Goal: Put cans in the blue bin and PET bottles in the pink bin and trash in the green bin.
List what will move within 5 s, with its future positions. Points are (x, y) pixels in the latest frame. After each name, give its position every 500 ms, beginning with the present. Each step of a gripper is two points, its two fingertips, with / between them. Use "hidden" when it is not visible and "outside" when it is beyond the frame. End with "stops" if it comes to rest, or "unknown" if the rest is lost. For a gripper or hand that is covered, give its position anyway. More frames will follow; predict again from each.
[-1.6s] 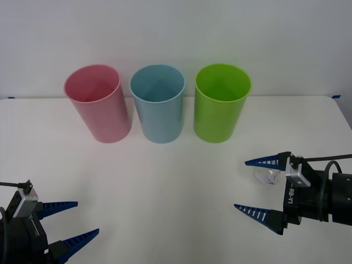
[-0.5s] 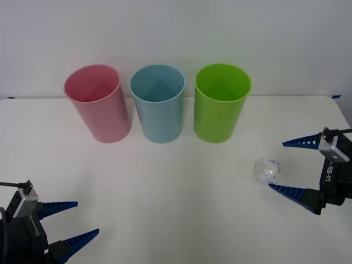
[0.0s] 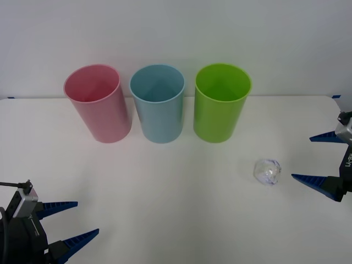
robot's right gripper: (295, 175)/(311, 141) (306, 180)/(323, 148) (308, 184)/(326, 156) (303, 186)/(321, 160) (288, 185)/(307, 161) (277, 182)/(296, 160) (266, 180)/(285, 159) (257, 179)/(275, 159) (254, 181)/(271, 161) (254, 181)/(270, 162) (260, 174)/(265, 168)

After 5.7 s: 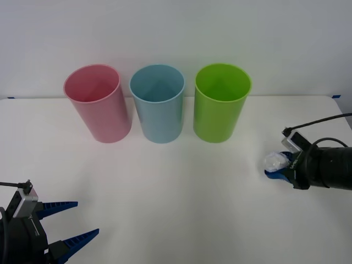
crumpled white paper ball: (277, 164) (280, 136) (274, 109) (253, 82) (232, 56) (229, 63) (226, 71) (225, 74) hidden hidden hidden
robot's right gripper: (267, 167)/(272, 161) (276, 153)/(281, 145) (259, 89)/(264, 83) (237, 51)/(242, 46) (221, 57)/(227, 53) (213, 69)/(218, 65) (215, 76)/(221, 71) (217, 77)/(223, 72) (208, 81)/(229, 65) (206, 72)/(229, 55) (230, 68)/(252, 50)

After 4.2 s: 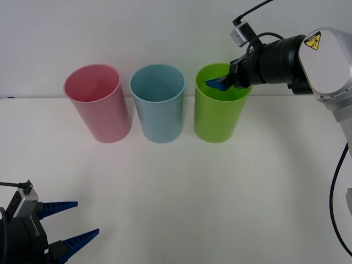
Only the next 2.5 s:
robot's right gripper: (207, 82)/(230, 64) (211, 61)/(235, 44) (241, 87)/(263, 65) (256, 142)/(275, 113) (264, 178)/(279, 143) (274, 194)/(288, 157)

